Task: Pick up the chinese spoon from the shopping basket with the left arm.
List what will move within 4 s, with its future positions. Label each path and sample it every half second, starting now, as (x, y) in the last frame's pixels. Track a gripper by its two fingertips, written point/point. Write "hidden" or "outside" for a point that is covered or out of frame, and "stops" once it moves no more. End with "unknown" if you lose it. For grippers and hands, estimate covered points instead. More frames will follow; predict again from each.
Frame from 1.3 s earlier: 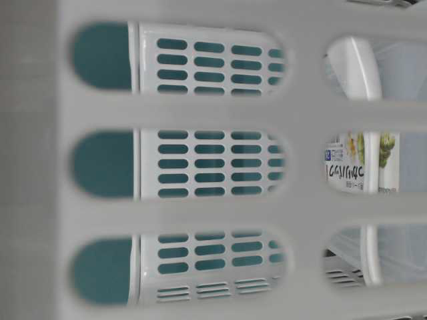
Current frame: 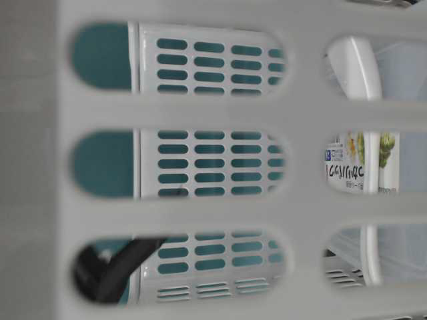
white chinese spoon: (364, 143) (364, 143) (369, 143) (312, 144) hidden hidden hidden hidden hidden
black robot gripper: (185, 189)/(187, 213) (328, 159)/(310, 153) (373, 154)/(363, 145) (335, 148)/(335, 140) outside outside outside outside outside

